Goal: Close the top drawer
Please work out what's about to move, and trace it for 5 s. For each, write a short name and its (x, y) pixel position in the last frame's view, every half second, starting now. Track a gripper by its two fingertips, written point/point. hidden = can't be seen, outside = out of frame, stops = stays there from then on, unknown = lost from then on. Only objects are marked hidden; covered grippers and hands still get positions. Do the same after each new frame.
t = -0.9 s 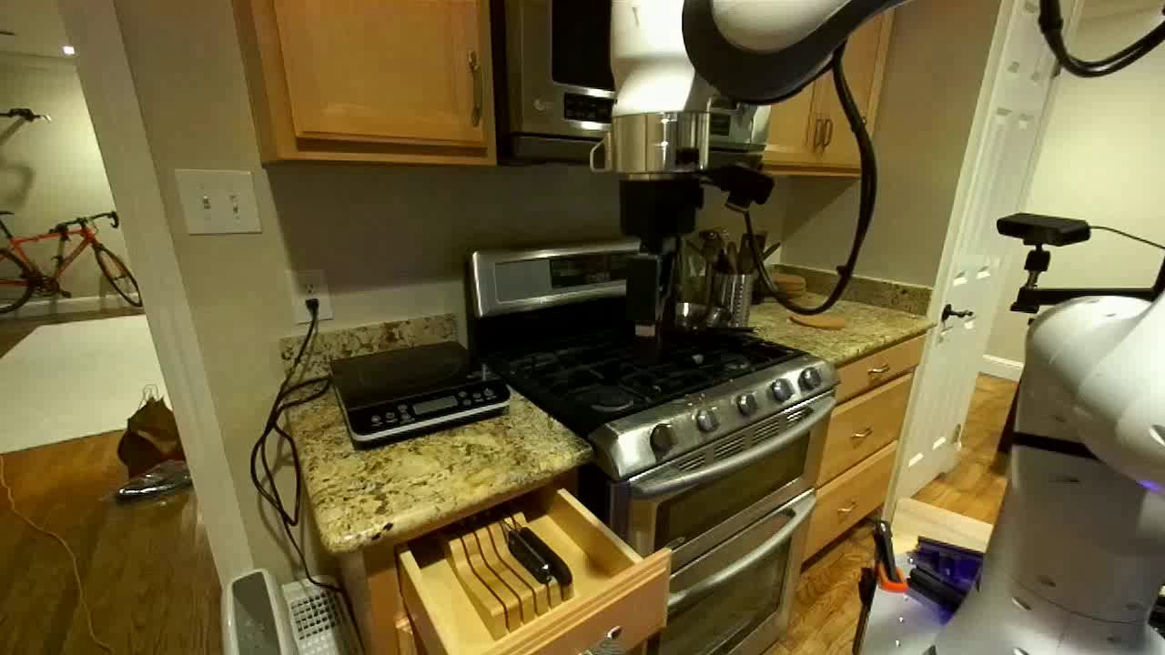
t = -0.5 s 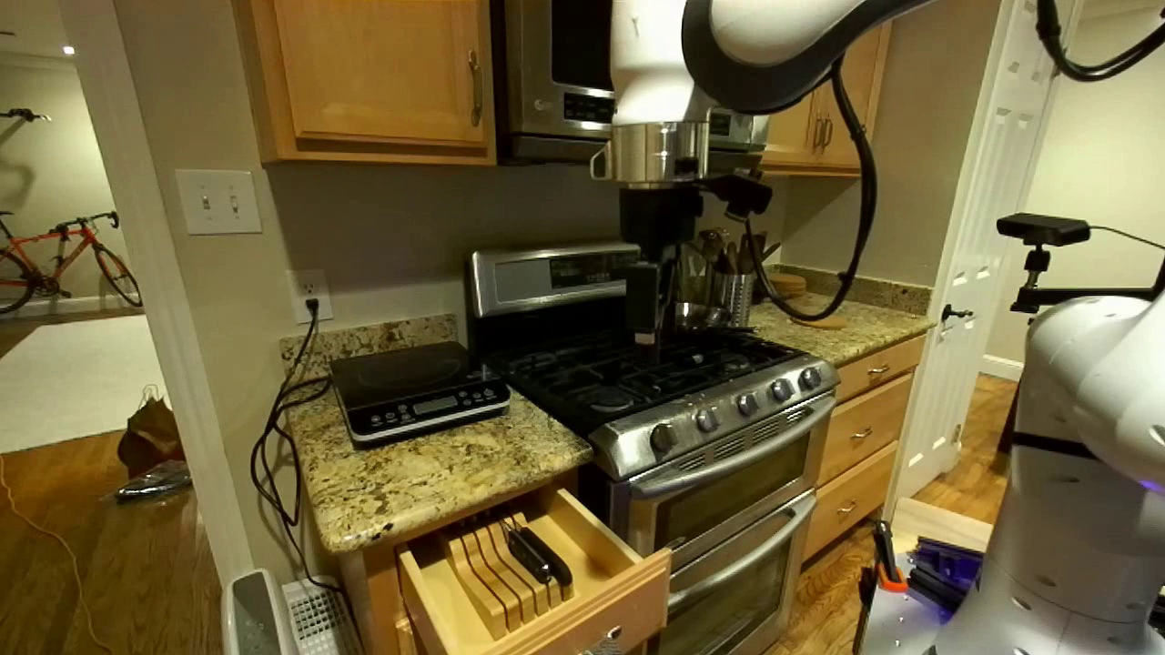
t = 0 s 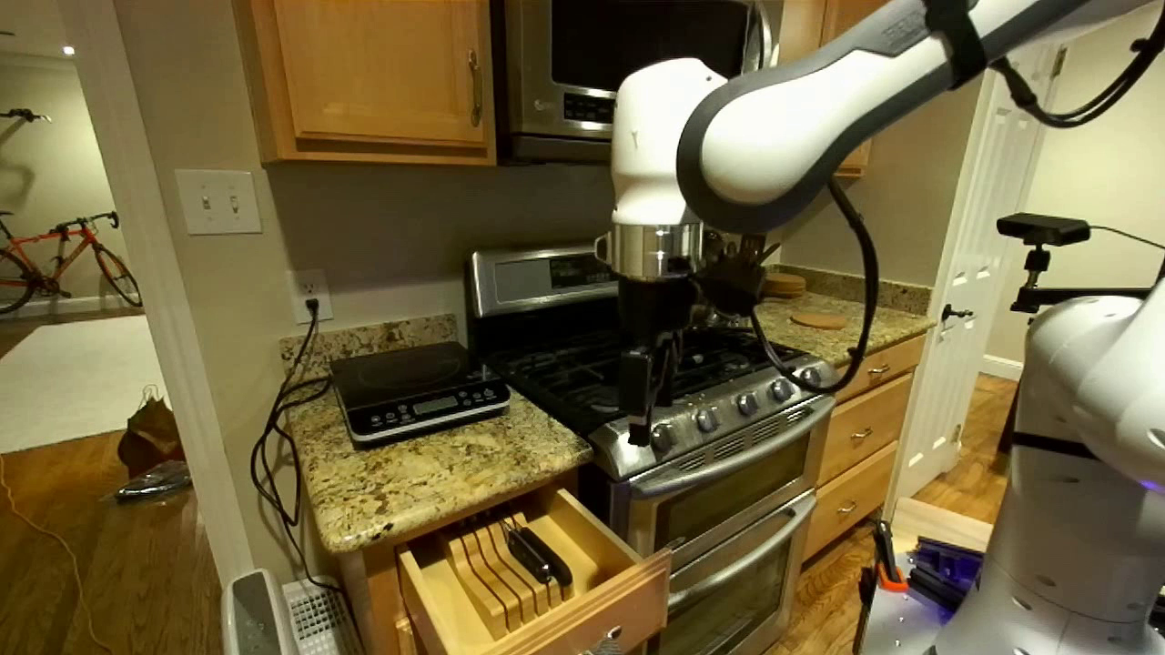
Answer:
wooden drawer with knife block: (531, 586) (531, 586) (531, 586) (531, 586) (531, 586) (531, 586) (531, 586) (530, 586) (524, 585) (514, 584) (504, 580)
gripper: (661, 399)/(639, 433) (659, 439)/(641, 481) (666, 459)/(648, 504) (660, 547)/(646, 578) (646, 573)/(635, 597) (645, 569)/(628, 602) (618, 612)/(615, 616) (601, 612)/(599, 614) (588, 639)/(584, 642) (548, 610)/(544, 612) (517, 586)/(514, 588)

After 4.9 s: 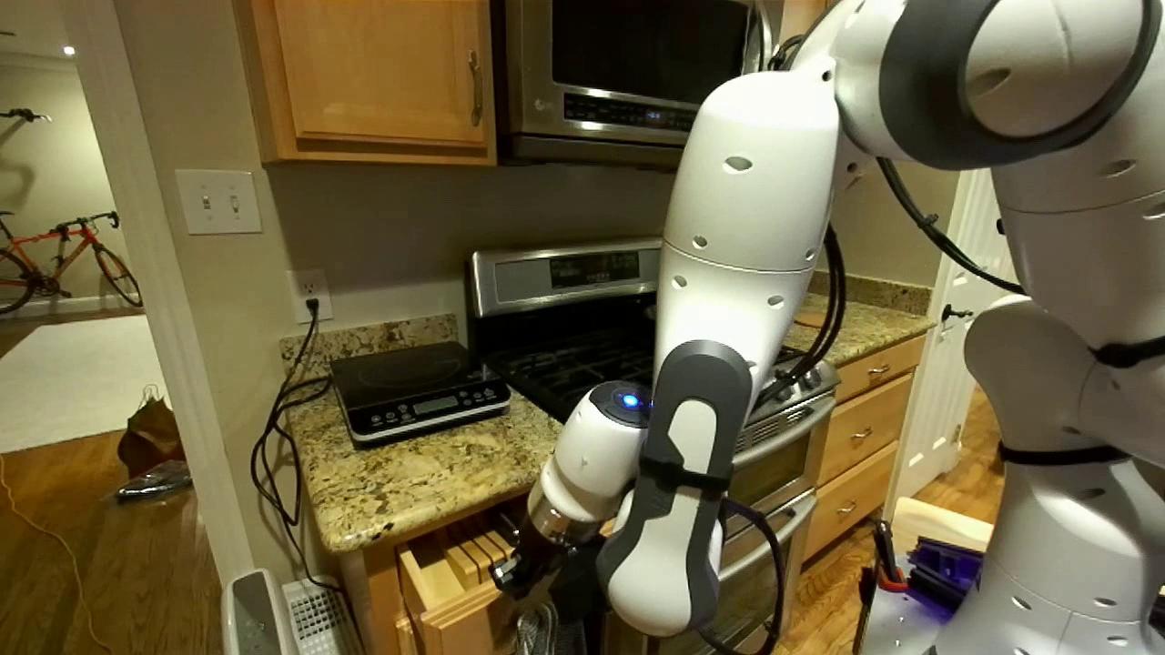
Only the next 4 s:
wooden drawer with knife block: (504, 580) (499, 577) (494, 574) (488, 564) (485, 558) (484, 557) stops
gripper: (519, 587)/(515, 589) (516, 581)/(512, 583) (517, 569)/(514, 571) (507, 550)/(504, 551) (502, 544)/(498, 545) (501, 543)/(498, 545) (498, 538)/(495, 539) (497, 534)/(490, 538) (509, 556)/(479, 577)

